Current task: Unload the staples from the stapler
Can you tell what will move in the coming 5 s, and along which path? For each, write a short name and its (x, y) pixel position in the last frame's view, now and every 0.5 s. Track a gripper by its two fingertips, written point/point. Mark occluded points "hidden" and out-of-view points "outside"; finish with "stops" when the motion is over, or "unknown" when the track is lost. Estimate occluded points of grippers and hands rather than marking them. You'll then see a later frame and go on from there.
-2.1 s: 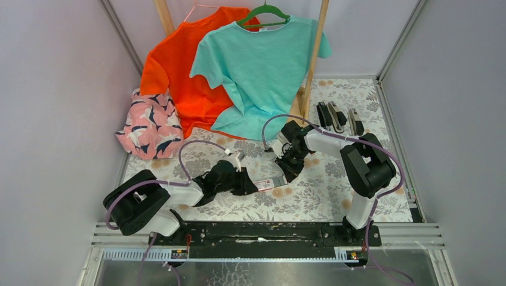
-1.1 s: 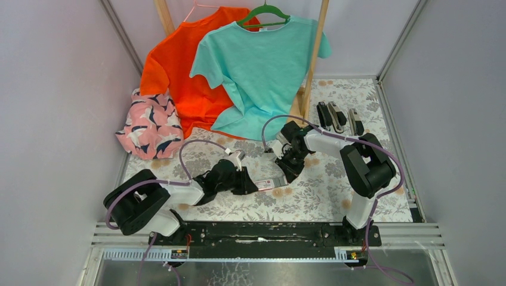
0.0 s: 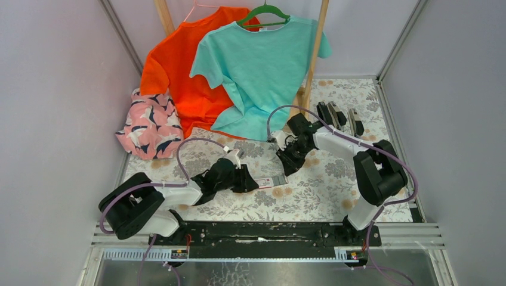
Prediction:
robot's left gripper: (254, 186)/(259, 186) (250, 185)/(257, 186) (241, 180)/(253, 184) (246, 184)/(253, 185) (250, 186)/(253, 186) (251, 186)/(254, 186) stops
robot's right gripper: (286, 175)/(287, 174) (281, 167)/(281, 165) (285, 186)/(279, 164) (291, 179)/(288, 170) (292, 181)/(291, 179) (291, 181)/(291, 180) (290, 181)/(289, 180) stops

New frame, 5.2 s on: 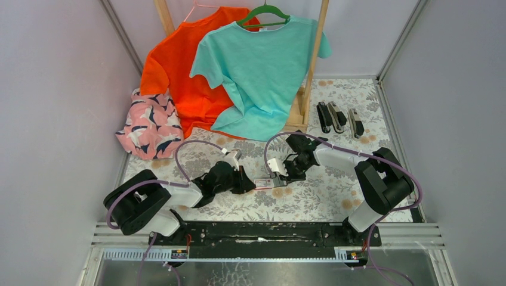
robot's left gripper: (255, 186)/(256, 186) (255, 186)/(256, 186) (255, 186)/(256, 186) (255, 186)/(256, 186) (250, 179)/(257, 180) (242, 170)/(254, 181) (251, 171)/(261, 189) (252, 173)/(262, 192) (255, 182)/(260, 199) stops
robot's right gripper: (287, 183)/(287, 183) (287, 184)/(287, 183) (287, 184)/(287, 184) (288, 187)/(287, 187) (288, 182)/(287, 179) (286, 193)/(279, 171) (285, 197)/(279, 176) (283, 191)/(280, 176) stops

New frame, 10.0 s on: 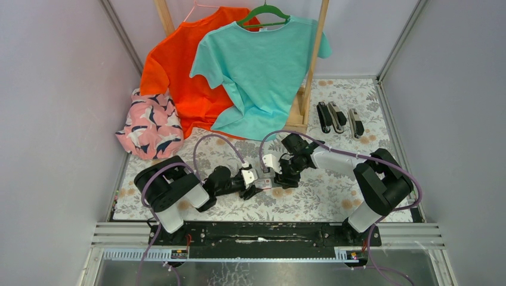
robot's left gripper: (258, 177)/(263, 189) (254, 166)/(265, 185) (241, 163)/(252, 177) (240, 177)/(249, 178) (245, 185)/(249, 185) (248, 186)/(253, 186) (249, 186)/(254, 185) (251, 185)/(255, 184) (253, 184)/(257, 184) stops
robot's right gripper: (283, 189)/(282, 177) (286, 186)/(284, 171) (285, 186)/(280, 164) (280, 177)/(278, 162) (288, 179)/(288, 179) stops

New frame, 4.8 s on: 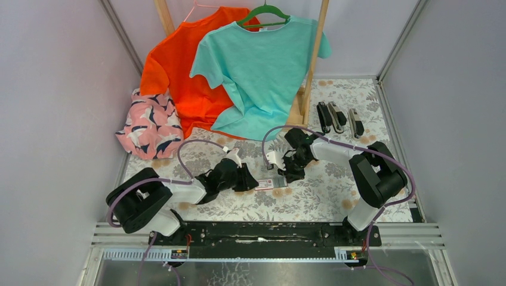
robot's right gripper: (288, 183)/(288, 182) (288, 183)/(288, 182) (288, 183)/(288, 182) (289, 176)/(289, 176) (286, 185)/(286, 184) (287, 187)/(287, 186) (288, 187)/(287, 186) (286, 190)/(285, 189) (283, 194)/(283, 193) stops

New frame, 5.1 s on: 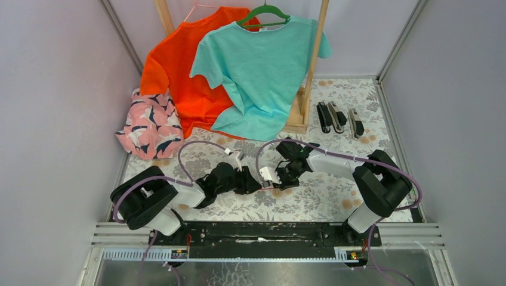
robot's left gripper: (256, 186)/(261, 186) (256, 185)/(261, 186) (254, 184)/(259, 185) (251, 185)/(256, 186) (251, 186)/(256, 187) (251, 179)/(257, 180) (251, 177)/(257, 178) (247, 178)/(253, 180) (248, 181)/(253, 182) (249, 181)/(254, 180) (252, 178)/(256, 177)
robot's right gripper: (281, 190)/(281, 189) (282, 190)/(282, 189) (282, 190)/(282, 189) (277, 196)/(277, 195) (275, 186)/(275, 185) (285, 176)/(285, 174) (287, 178)/(286, 173) (285, 188)/(285, 188) (280, 187)/(280, 187) (283, 182)/(283, 181) (286, 162)/(287, 159)

